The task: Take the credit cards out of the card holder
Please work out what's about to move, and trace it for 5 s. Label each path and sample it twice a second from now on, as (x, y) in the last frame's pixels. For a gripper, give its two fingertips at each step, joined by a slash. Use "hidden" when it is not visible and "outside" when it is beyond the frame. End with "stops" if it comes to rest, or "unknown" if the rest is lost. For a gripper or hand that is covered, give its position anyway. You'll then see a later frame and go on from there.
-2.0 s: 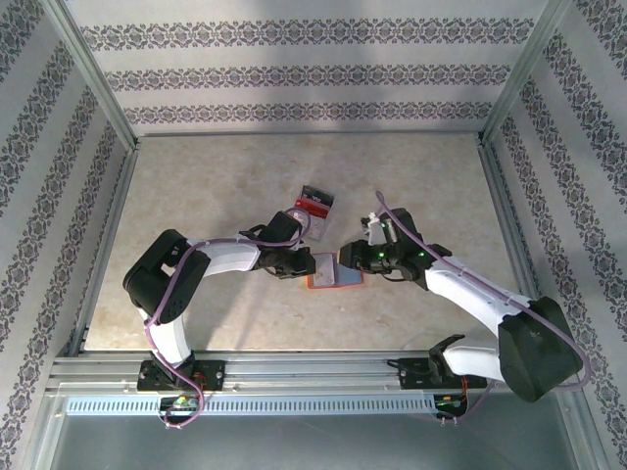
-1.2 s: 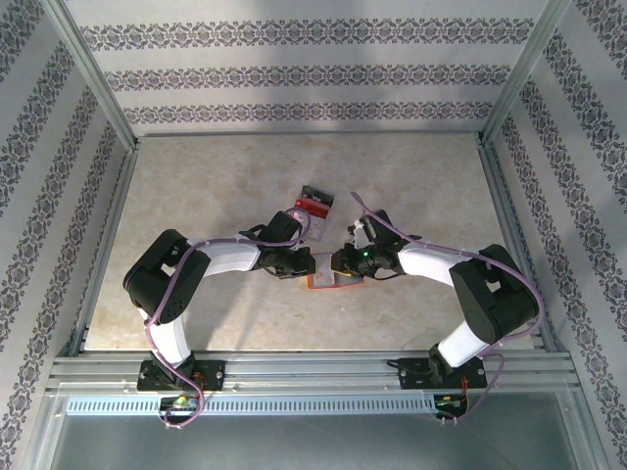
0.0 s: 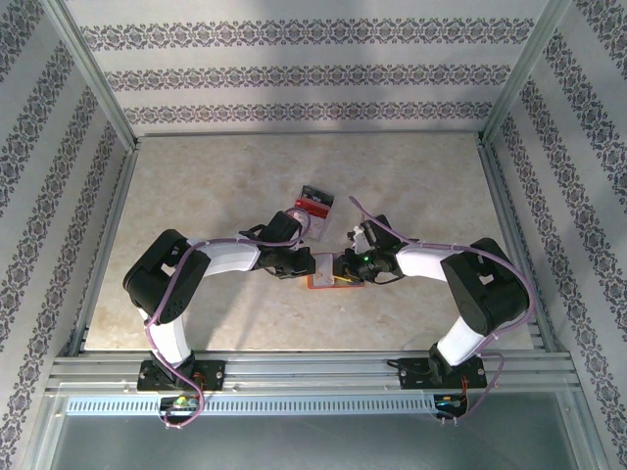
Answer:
pale pink credit card: (324, 269) (326, 270) (328, 270) (329, 270) (329, 269) (342, 260) (347, 243) (335, 241) (319, 251) (315, 252) (313, 249)
robot's left gripper: (311, 272)/(314, 271) (311, 272)/(314, 271) (311, 272)/(314, 271) (311, 272)/(314, 271) (311, 272)/(314, 271) (305, 262)/(314, 260) (284, 230)/(299, 232) (290, 224)/(299, 255) (303, 227)/(305, 255) (309, 247)/(309, 249) (309, 246)/(309, 247)
robot's right gripper: (332, 274)/(335, 275) (332, 275)/(333, 275) (338, 275)/(340, 276) (336, 275)/(340, 278) (336, 273)/(336, 274) (349, 267)/(349, 267) (357, 245)/(357, 245) (348, 244)/(348, 244) (333, 253)/(333, 253) (327, 253)/(327, 253) (319, 256)/(320, 245)

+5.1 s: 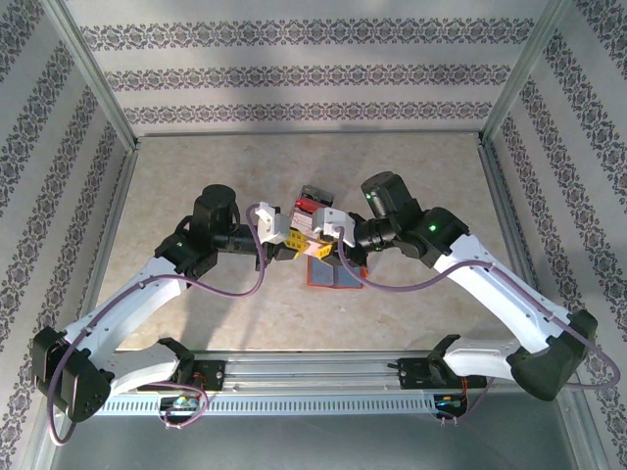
pale pink credit card: (312, 249) (312, 248) (312, 233) (309, 211) (309, 214) (308, 217) stops
robot's left gripper: (309, 246)/(309, 246) (308, 245)/(308, 247) (279, 233)/(289, 260) (227, 235)/(256, 252) (215, 242)/(248, 253) (215, 243)/(248, 254) (215, 243)/(248, 254) (215, 244)/(248, 255) (216, 246)/(250, 257) (232, 247)/(262, 253) (262, 257)/(276, 257)
robot's right gripper: (316, 255)/(317, 246) (315, 250)/(315, 250) (316, 234)/(316, 234) (310, 210)/(310, 210) (308, 212)/(308, 212) (308, 215)/(308, 215) (308, 217)/(308, 217) (309, 217)/(310, 215) (309, 214)/(311, 210) (327, 200)/(333, 195) (357, 230)/(362, 229)

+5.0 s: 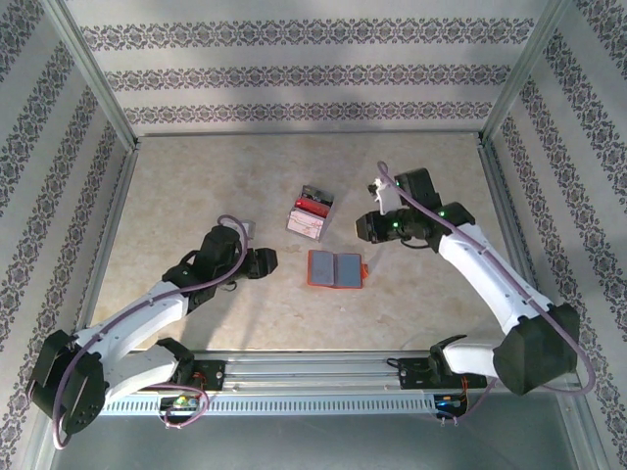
robot's left gripper: (261, 257)/(276, 257) (289, 260)/(294, 259) (308, 260)/(311, 260) (311, 266)/(313, 266) (313, 270)/(315, 269) (315, 270)/(317, 270) (315, 270)/(317, 270) (316, 269)/(318, 269) (316, 269)/(318, 269) (315, 270)/(318, 269) (317, 257)/(321, 257)
robot's right gripper: (357, 229)/(362, 228) (355, 265)/(355, 265) (357, 277)/(357, 277) (357, 280)/(357, 280) (355, 280)/(355, 280) (360, 274)/(360, 274) (332, 258)/(332, 258) (323, 261)/(323, 261) (336, 267)/(336, 267) (353, 271)/(353, 271) (357, 276)/(357, 276)

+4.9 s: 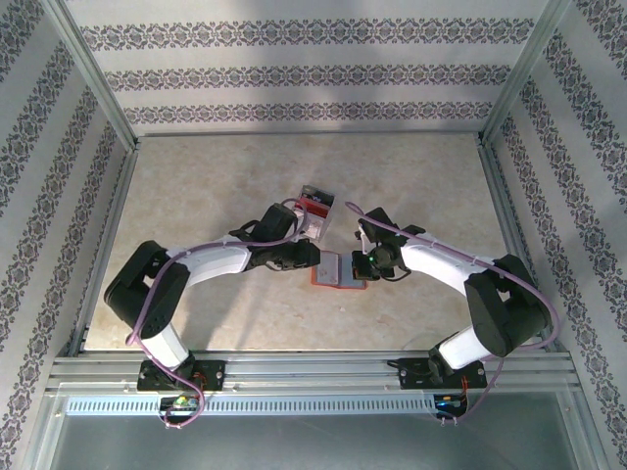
robot's left gripper: (316, 261)/(320, 261) (323, 258)/(324, 258) (321, 262)/(323, 262) (315, 271)/(315, 271) stops
robot's right gripper: (357, 275)/(357, 275) (356, 278)/(357, 278) (356, 279)/(357, 279) (357, 280)/(357, 280) (357, 280)/(357, 280) (344, 258)/(349, 258) (333, 267)/(339, 269) (335, 272)/(340, 274) (334, 272)/(338, 274) (334, 272)/(336, 273) (340, 273)/(341, 273)

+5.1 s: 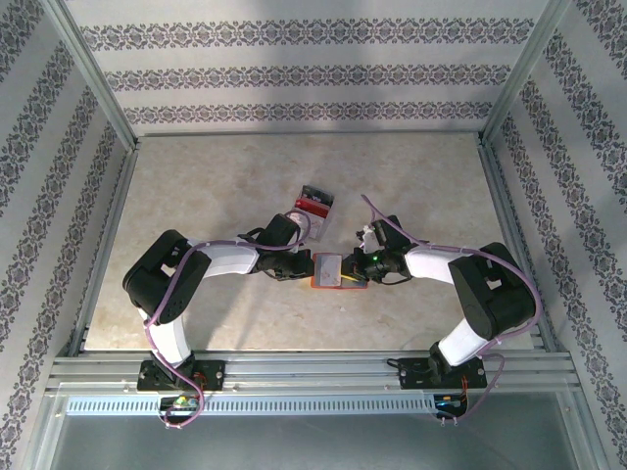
pale pink credit card: (331, 270) (331, 270) (331, 270) (332, 270) (334, 270) (339, 266) (348, 258) (357, 251) (352, 244) (344, 237) (326, 242)
robot's left gripper: (313, 274)/(313, 274) (316, 261)/(318, 261) (323, 267)/(324, 267) (321, 267)/(321, 267) (321, 267)/(321, 267) (321, 267)/(321, 267) (321, 268)/(321, 267) (321, 259)/(325, 258) (292, 216)/(304, 221) (282, 210)/(298, 244) (289, 220)/(298, 259)
robot's right gripper: (340, 273)/(341, 273) (340, 273)/(340, 273) (340, 273)/(340, 273) (343, 272)/(343, 272) (341, 271)/(345, 274) (340, 270)/(343, 272) (346, 269)/(346, 269) (362, 259)/(362, 259) (363, 237)/(363, 237) (354, 240)/(354, 240) (340, 244)/(340, 244)

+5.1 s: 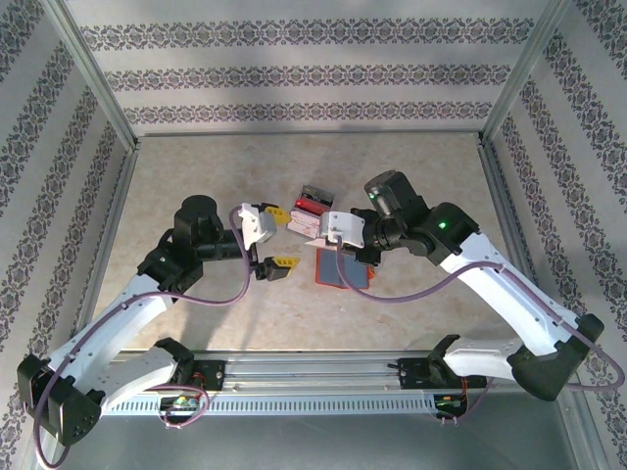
pale pink credit card: (322, 244) (310, 249) (310, 247) (310, 247) (311, 247) (315, 248) (324, 217) (311, 199) (307, 205) (306, 215) (306, 218)
robot's left gripper: (292, 222)/(299, 259) (303, 233)/(305, 256) (306, 246)/(307, 247) (306, 244)/(307, 245) (306, 239)/(307, 250) (288, 232)/(297, 264) (237, 232)/(266, 262) (206, 246)/(241, 263) stops
robot's right gripper: (336, 244)/(336, 244) (322, 247)/(322, 247) (320, 248)/(319, 245) (315, 250)/(314, 243) (314, 246)/(314, 246) (319, 247)/(319, 247) (327, 215)/(327, 215) (311, 194)/(311, 194) (307, 203)/(307, 203) (306, 211)/(306, 211) (307, 213)/(307, 213)

